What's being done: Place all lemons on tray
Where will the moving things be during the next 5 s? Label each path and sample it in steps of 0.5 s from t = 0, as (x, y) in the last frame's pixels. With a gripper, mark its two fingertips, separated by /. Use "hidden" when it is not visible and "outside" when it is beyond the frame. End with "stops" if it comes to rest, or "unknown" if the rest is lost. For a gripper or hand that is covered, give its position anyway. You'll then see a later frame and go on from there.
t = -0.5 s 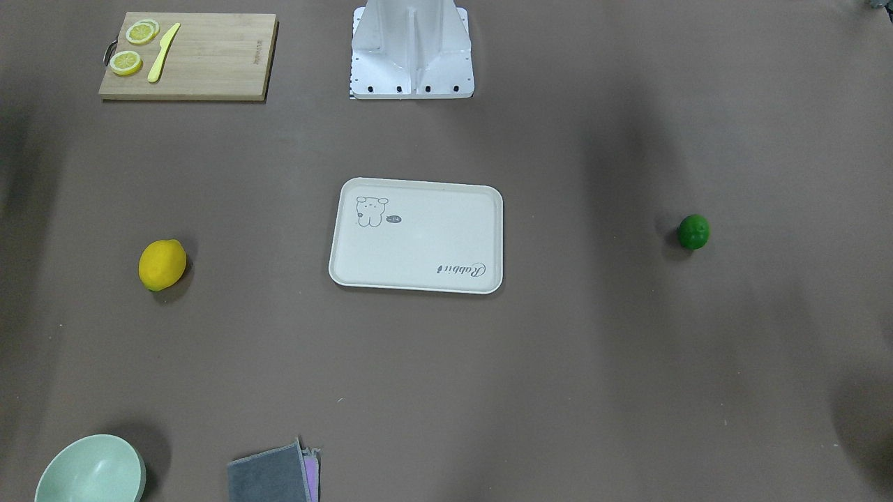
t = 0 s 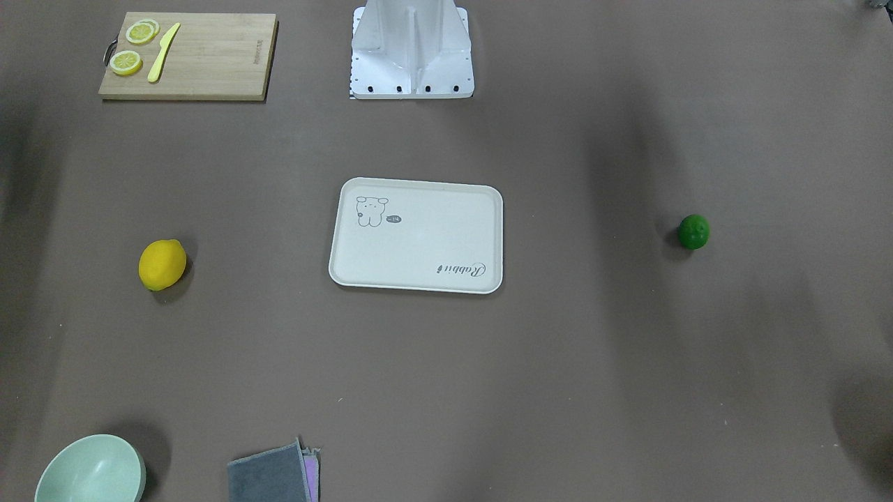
yellow lemon: (162, 264) (162, 264) (162, 264) (162, 264) (162, 264) (162, 264) (162, 264) (166, 264) (181, 264) (219, 258) (294, 244)
robot's left gripper: outside outside outside outside outside/(887, 186) (831, 229)/(780, 234) (762, 240)/(713, 244) (733, 238)/(685, 238) (720, 236)/(673, 234) stops
robot's right gripper: outside outside (20, 241)/outside (112, 259)/(56, 264) (179, 261)/(126, 270) (188, 259)/(136, 268) (180, 264)/(127, 273) (192, 262)/(143, 271) (193, 262)/(156, 270) (244, 261)/(207, 274) (325, 239)/(290, 259)

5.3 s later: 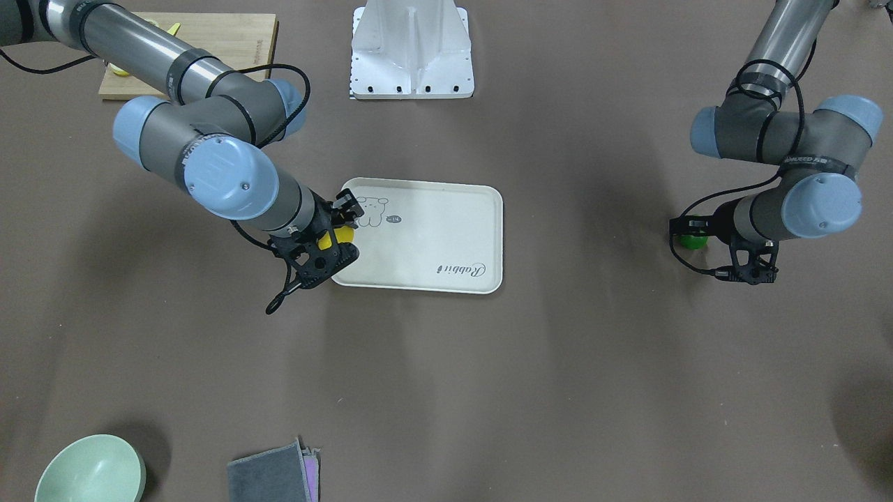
yellow lemon: (333, 237) (353, 225) stops
green lemon: (694, 231) (694, 229) (658, 232) (619, 235) (576, 237) (519, 237) (462, 237) (437, 235) (439, 232) stops
robot's left gripper: (715, 234)/(672, 231) (698, 226)/(674, 224) (711, 213)/(685, 211) (663, 223)/(637, 214) (567, 240)/(544, 224) (472, 238)/(449, 222) (453, 230)/(430, 215) (466, 233)/(427, 208) (502, 252)/(458, 227) (625, 270)/(568, 240) (840, 242)/(765, 228)
robot's right gripper: (351, 225)/(318, 247) (365, 210)/(336, 233) (369, 205)/(341, 228) (373, 204)/(336, 237) (326, 226)/(286, 261) (246, 226)/(203, 260) (146, 232)/(94, 261) (10, 247)/outside outside outside outside

